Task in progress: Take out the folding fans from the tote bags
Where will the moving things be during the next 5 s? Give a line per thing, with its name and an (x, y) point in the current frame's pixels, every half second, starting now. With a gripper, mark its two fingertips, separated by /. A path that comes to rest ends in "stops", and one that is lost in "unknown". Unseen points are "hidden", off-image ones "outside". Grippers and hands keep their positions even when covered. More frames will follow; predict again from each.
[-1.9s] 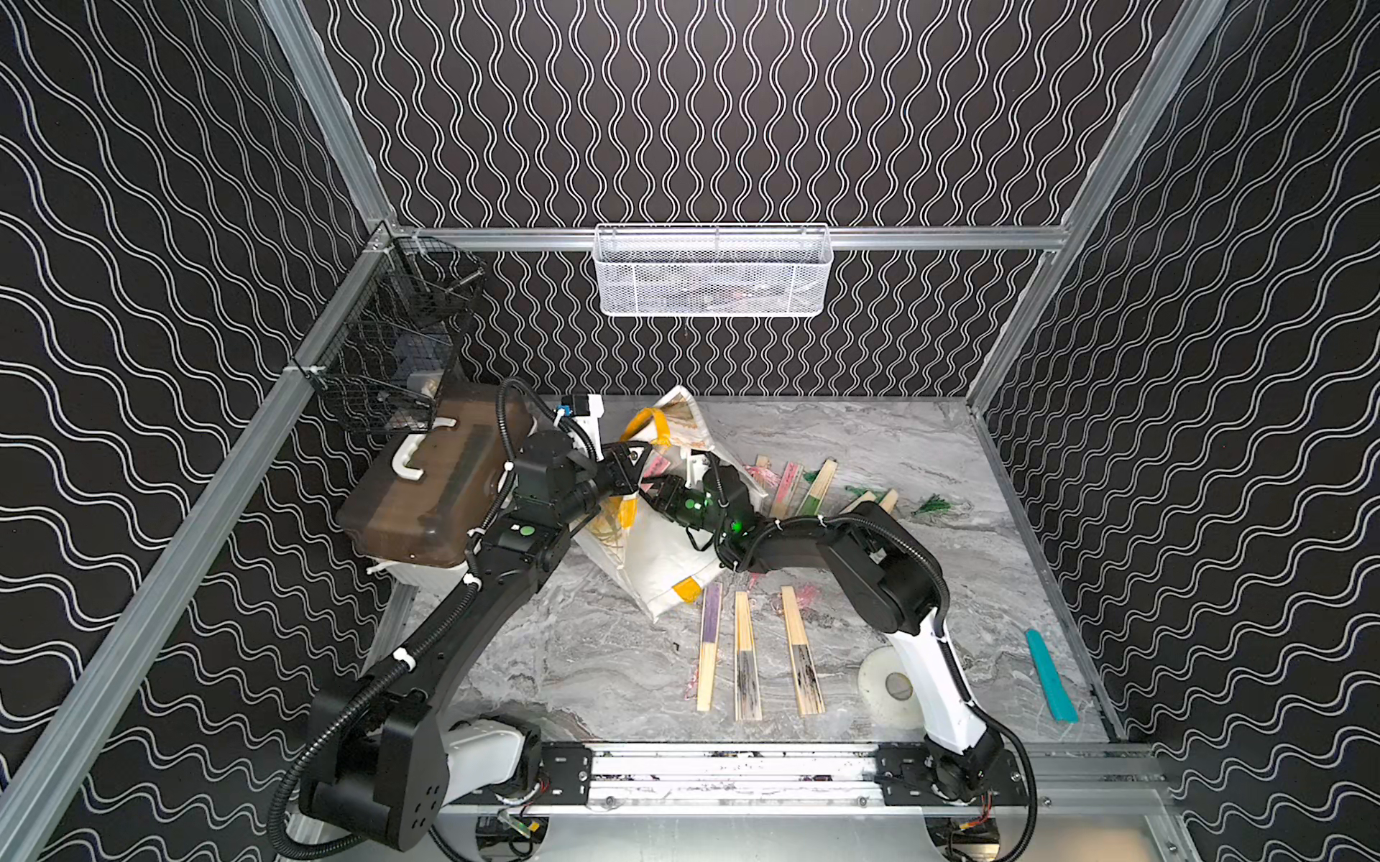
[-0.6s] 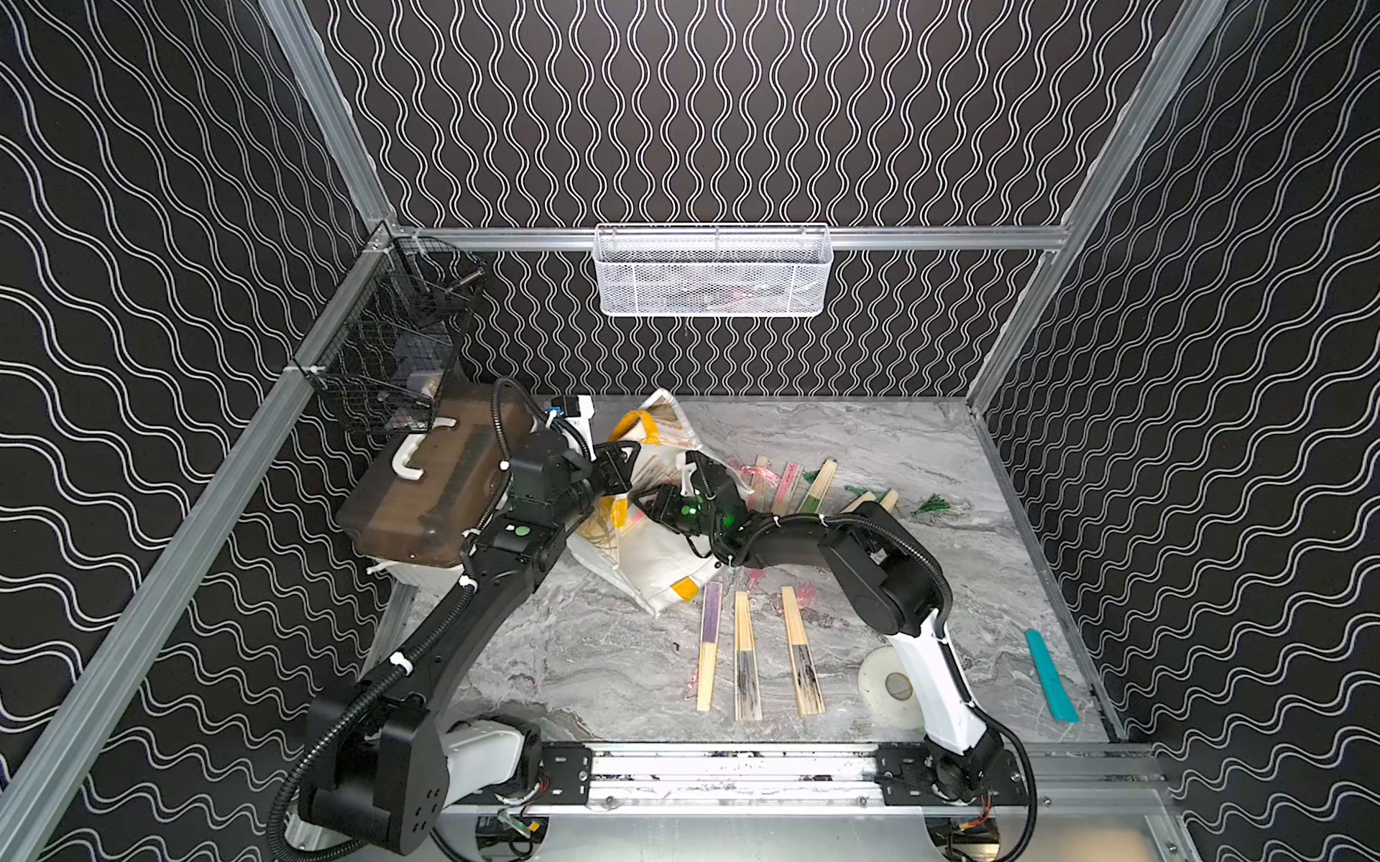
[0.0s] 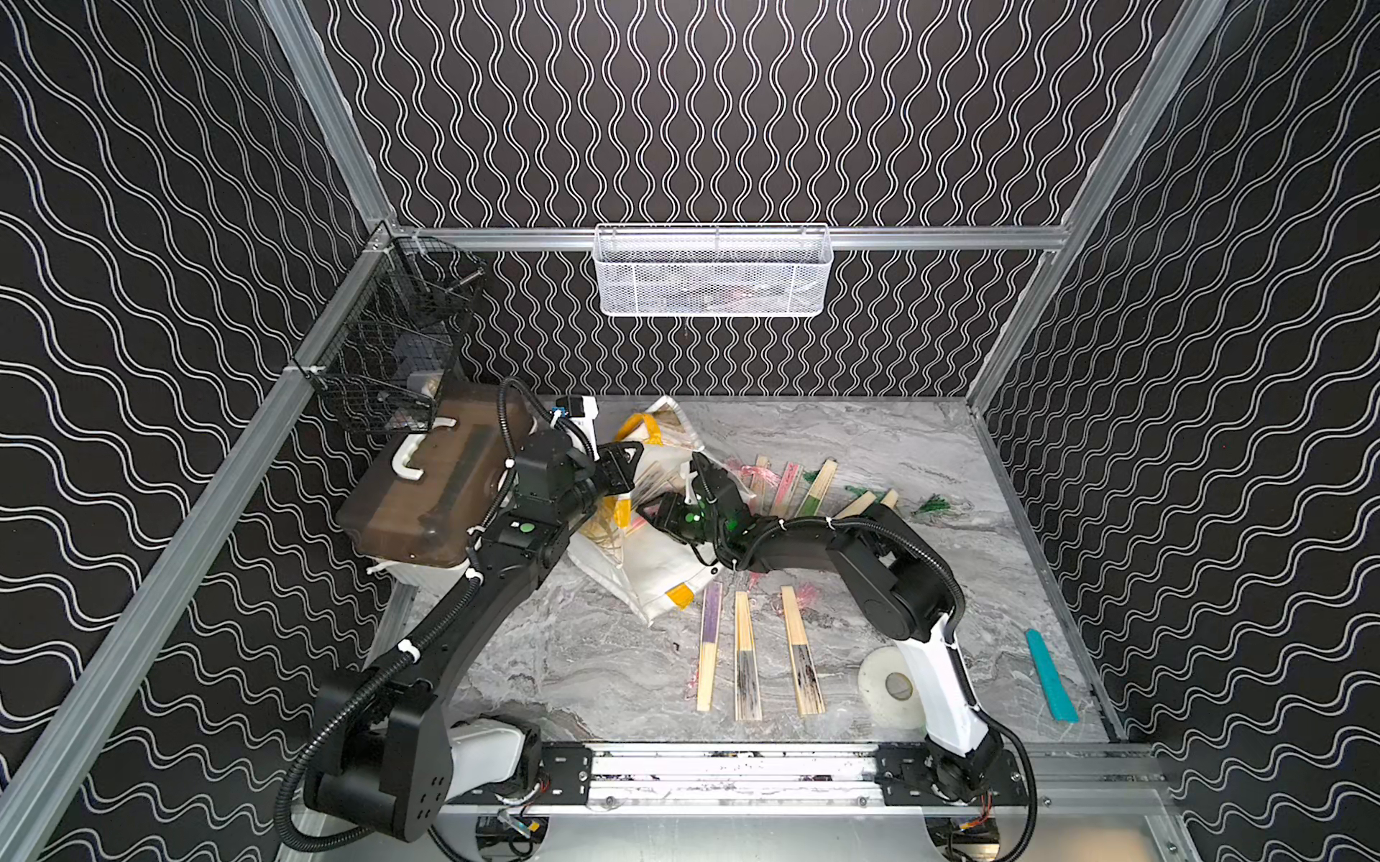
robot's right gripper: (639, 508)/(652, 516) (640, 515)/(655, 525) (639, 508)/(653, 519) (642, 492)/(652, 503) (644, 493)/(653, 503) (641, 495)/(651, 505) (639, 489)/(650, 500) (637, 483)/(646, 492) stops

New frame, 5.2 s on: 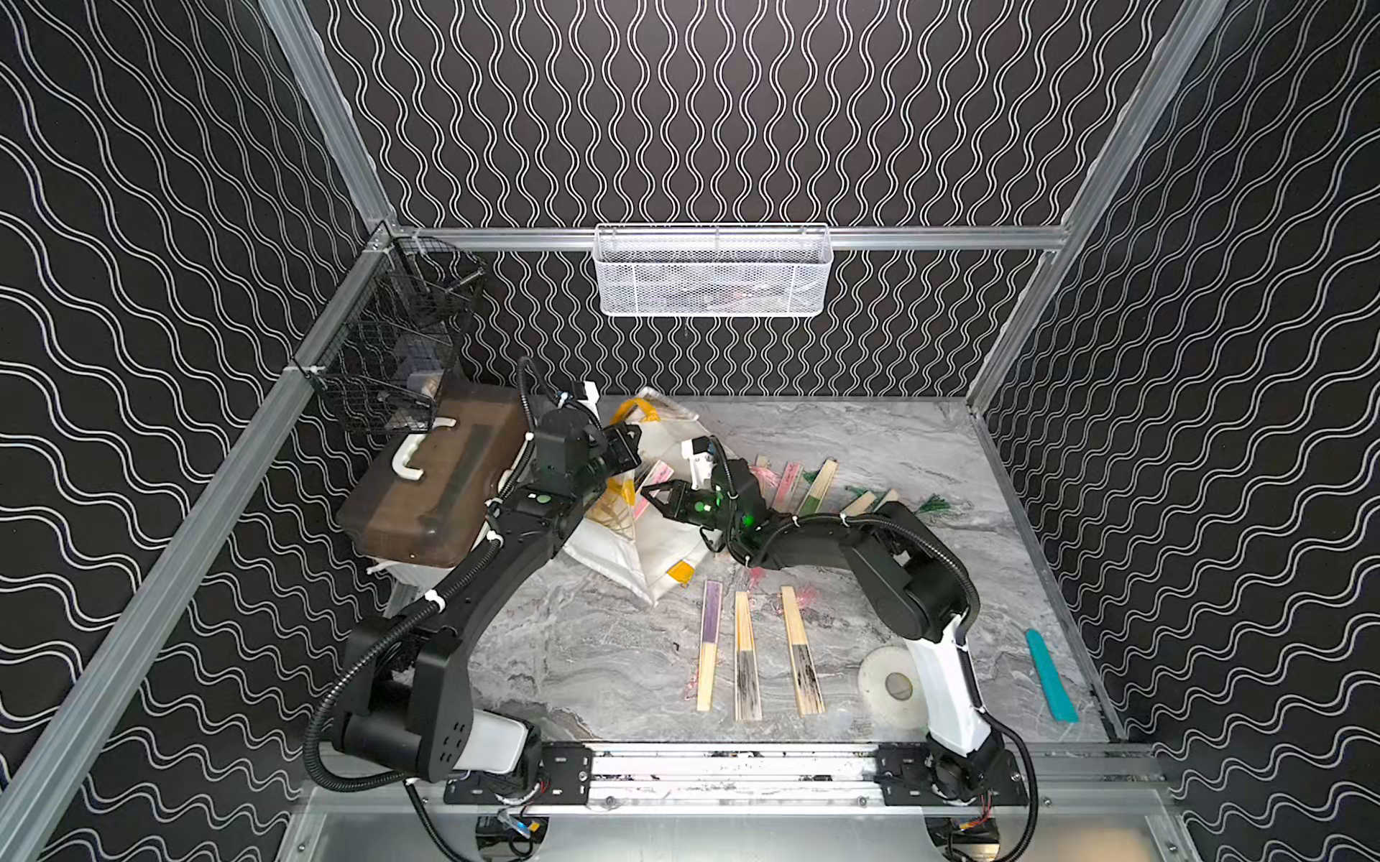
white tote bag with yellow handles: (647, 500) (641, 488) (638, 479) (633, 483) (630, 481) (627, 467) (626, 455) (627, 449) (628, 461) (630, 484) (631, 486)
pink folding fan: (638, 502) (661, 510) (708, 509) (728, 531) (694, 592) (673, 642) (667, 648) (661, 632) stops
robot's left gripper: (637, 429)/(639, 428) (624, 429)/(626, 429) (605, 413)/(607, 412) (593, 411)/(595, 410) (594, 406)/(597, 405) (589, 399)/(592, 398) (583, 386)/(586, 385) (581, 387)/(584, 387) (587, 395)/(589, 395) (599, 410)/(602, 410) (605, 414)/(608, 414)
robot's right gripper: (643, 491)/(645, 492) (655, 488)/(658, 488) (729, 476)/(731, 477) (748, 502)/(749, 502) (681, 556)/(683, 555) (668, 618)/(670, 619) (665, 613)/(667, 614) (659, 594)/(671, 597) (687, 562)/(704, 562) (659, 490)/(675, 493) (629, 507)/(646, 512)

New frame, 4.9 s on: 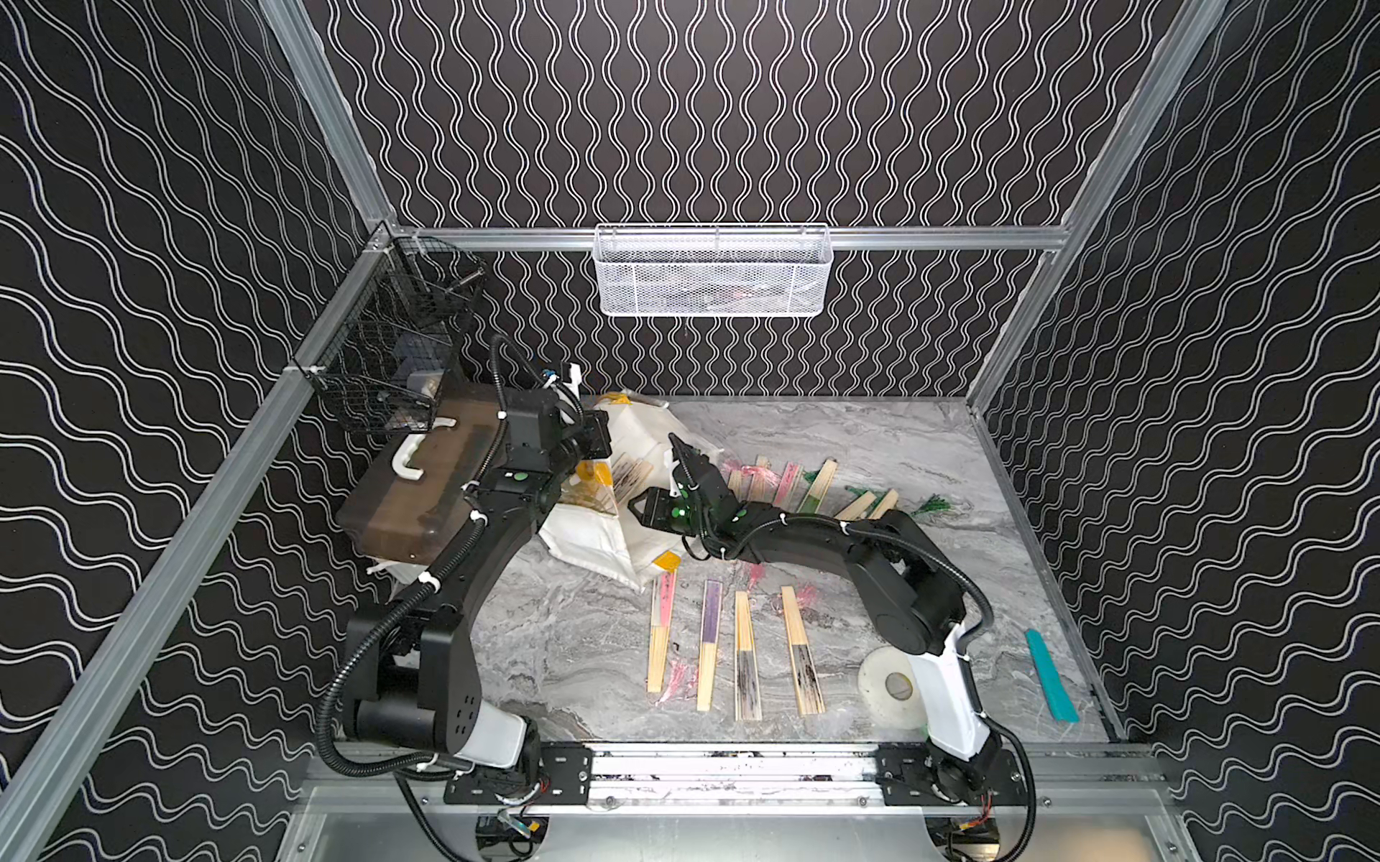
white tote bag with yellow handles: (630, 489) (637, 478) (646, 478) (658, 482) (658, 481) (648, 481) (636, 481) (630, 478) (621, 457) (621, 437) (621, 437)
black-patterned bamboo folding fan: (623, 485) (621, 474) (634, 466) (645, 469) (645, 468) (646, 471) (647, 476) (664, 483) (716, 478) (688, 547) (634, 604)
robot's left gripper: (604, 415)/(606, 414) (618, 413)/(620, 413) (624, 423)/(626, 423) (635, 426)/(637, 426) (637, 425)/(639, 425) (631, 422)/(633, 422) (617, 408)/(619, 408) (608, 404)/(610, 404) (597, 387)/(599, 386) (595, 369)/(598, 368) (596, 368)/(598, 367)
robot's right gripper: (629, 504)/(646, 508) (623, 511)/(640, 517) (636, 486)/(649, 495) (637, 474)/(648, 484) (636, 474)/(641, 480) (642, 480)/(644, 482) (638, 481)/(640, 482) (660, 484)/(661, 485) (713, 478)/(715, 478) (686, 545)/(688, 545) (629, 603)/(631, 603)

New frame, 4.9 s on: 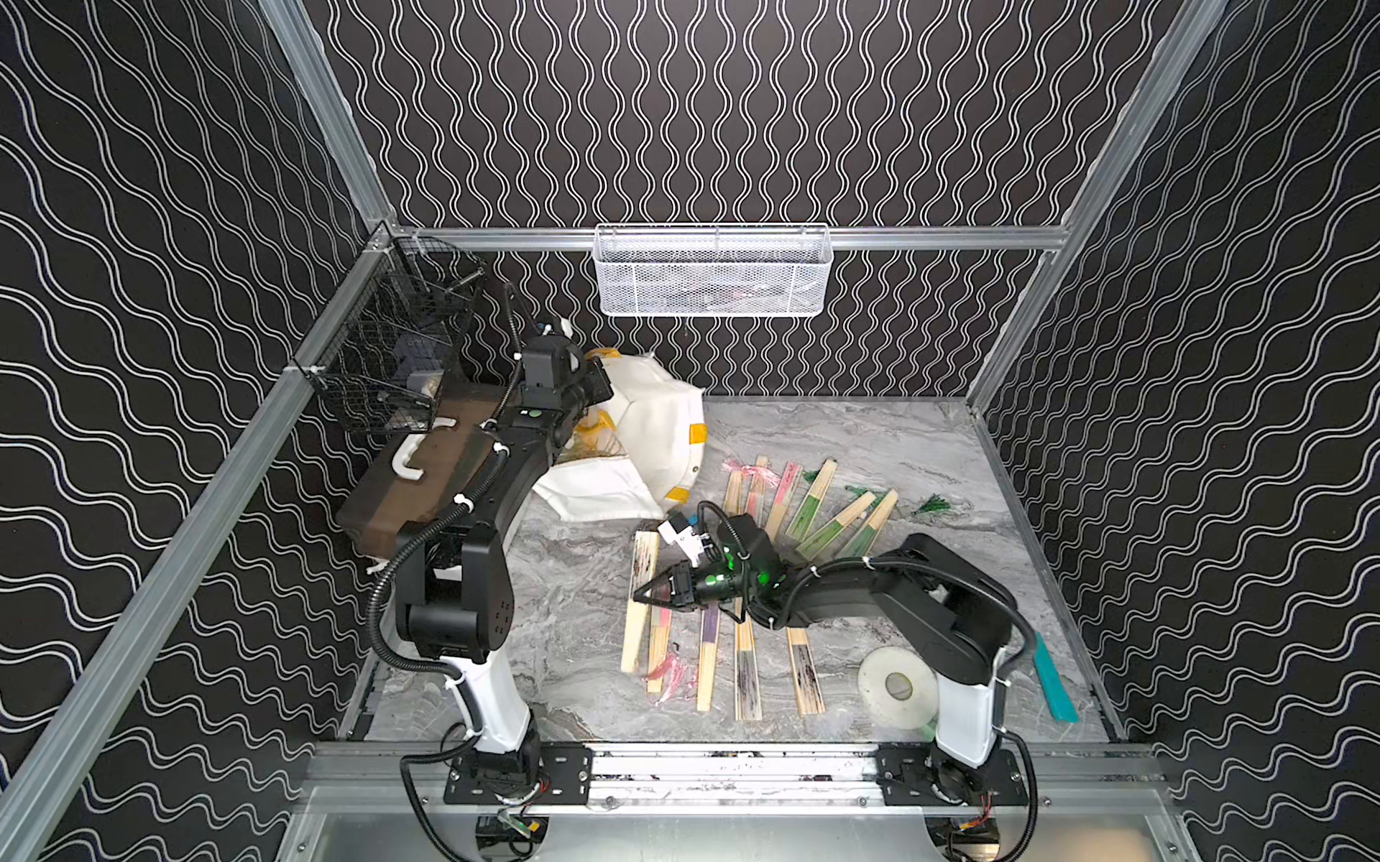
white tote bag with yellow handles: (621, 437) (621, 437) (621, 437) (629, 445) (641, 457) (657, 462) (678, 457) (685, 460) (693, 457) (700, 452) (707, 447)
black-patterned bamboo folding fan: (638, 601) (615, 614) (621, 629) stops
black-patterned bamboo folding fan: hidden hidden hidden hidden (621, 451) (638, 450) (653, 444) hidden hidden hidden hidden
robot's left gripper: (597, 369)/(599, 368) (595, 367)/(598, 366) (596, 369)/(599, 368) (607, 374)/(609, 373) (626, 386)/(628, 385) (635, 393)/(637, 393) (662, 388)/(664, 389) (665, 399)/(667, 399) (678, 409)/(680, 409) (693, 441)/(695, 442) (719, 432)/(721, 433)
robot's right gripper: (636, 597)/(638, 597) (611, 611)/(613, 611) (615, 613)/(632, 617) (656, 577)/(677, 576) (689, 494)/(708, 498) (654, 489)/(672, 494) (647, 495)/(668, 499) (654, 488)/(675, 496) (659, 458)/(681, 467) (683, 436)/(700, 446) (678, 429)/(689, 437)

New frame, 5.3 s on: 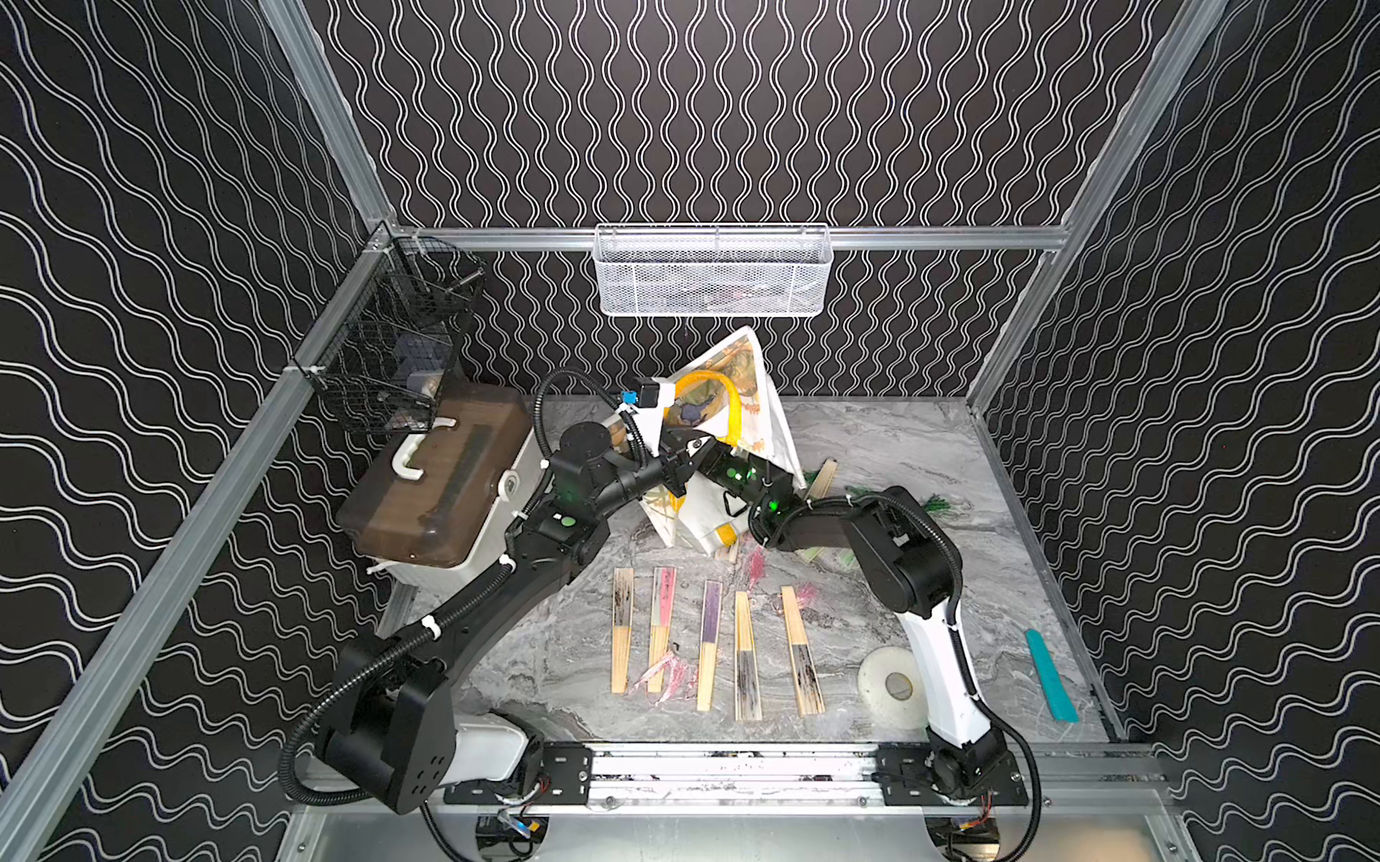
white tote bag with yellow handles: (712, 444) (712, 451) (676, 450) (637, 450) (646, 440) (664, 431) (695, 426) (678, 426) (653, 422) (641, 416) (638, 416)
black-patterned bamboo folding fan: hidden hidden hidden (702, 437) (749, 443) (780, 444) (794, 442) (794, 444) (787, 449) (774, 453) (722, 488)
robot's left gripper: (719, 431)/(721, 432) (702, 422)/(704, 423) (660, 376)/(662, 376) (624, 379)/(626, 378) (625, 362)/(626, 361) (639, 361)/(639, 359) (657, 345)/(657, 343) (615, 404)/(614, 401) (583, 374)/(580, 368) (576, 366)/(574, 333) (530, 360)/(553, 316)
robot's right gripper: (682, 435)/(690, 441) (683, 440)/(686, 442) (677, 439)/(678, 440) (696, 428)/(698, 428) (749, 428)/(751, 428) (781, 431)/(784, 431) (787, 431)/(790, 431) (791, 432)/(794, 432) (781, 438)/(784, 438) (770, 440)/(773, 441) (735, 459)/(736, 460)

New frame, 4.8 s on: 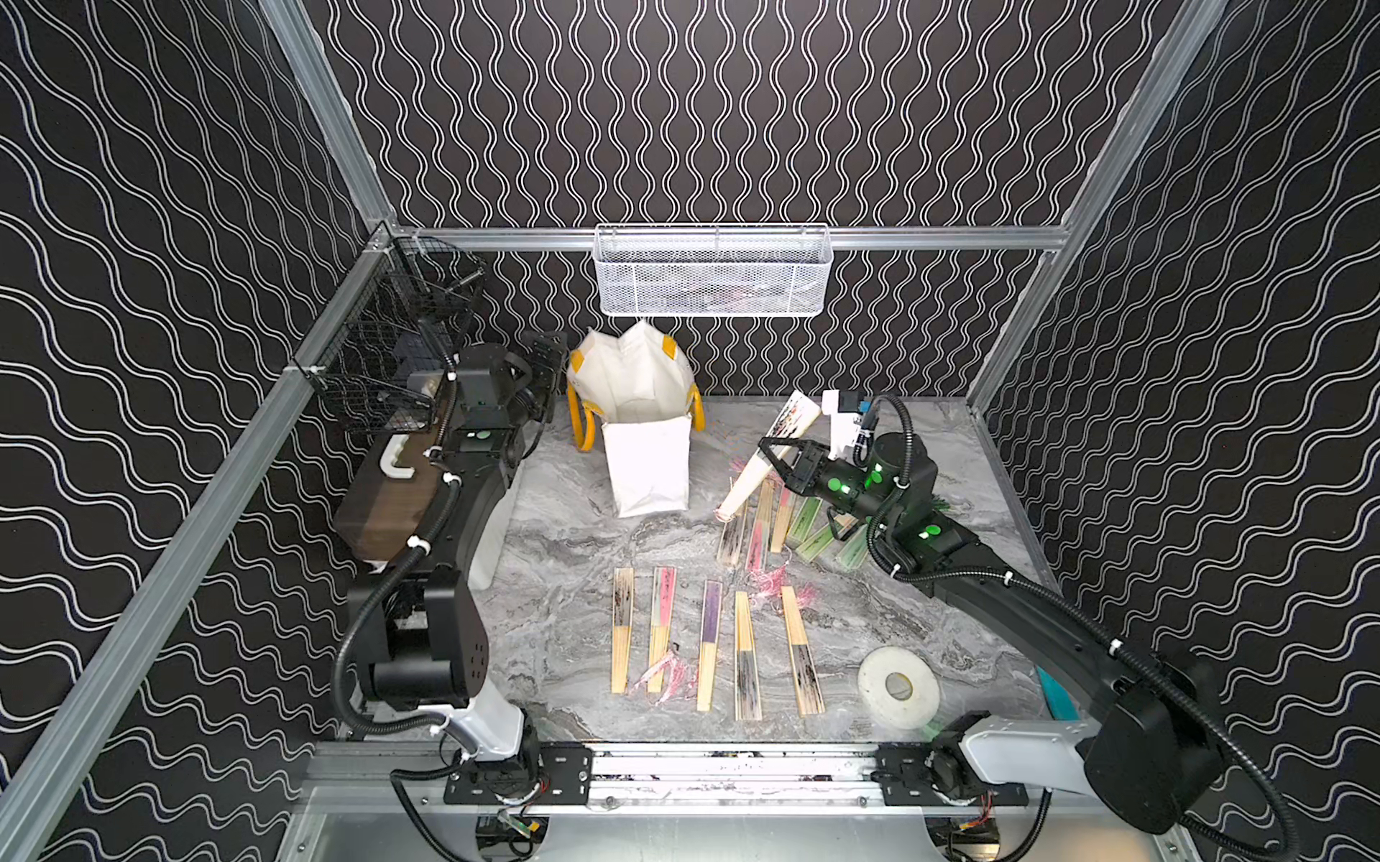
black-patterned bamboo folding fan: (768, 455) (653, 539) (610, 581) (567, 623) stops
robot's left gripper: (552, 381)/(562, 333) (510, 359)/(552, 327) (479, 386)/(535, 358) (478, 398)/(534, 370) (483, 402)/(538, 374) (483, 402)/(538, 375) (489, 423)/(544, 399) (499, 481)/(554, 465) (523, 509)/(577, 504) (539, 515)/(590, 516) (551, 511)/(600, 515)
robot's right gripper: (762, 441)/(764, 442) (646, 520)/(648, 520) (556, 591)/(558, 591) (541, 615)/(546, 614) (562, 611)/(577, 611) (594, 558)/(621, 559) (770, 452)/(807, 462) (897, 469)/(955, 494) (933, 503)/(987, 530) (922, 517)/(973, 541) (883, 516)/(932, 526)

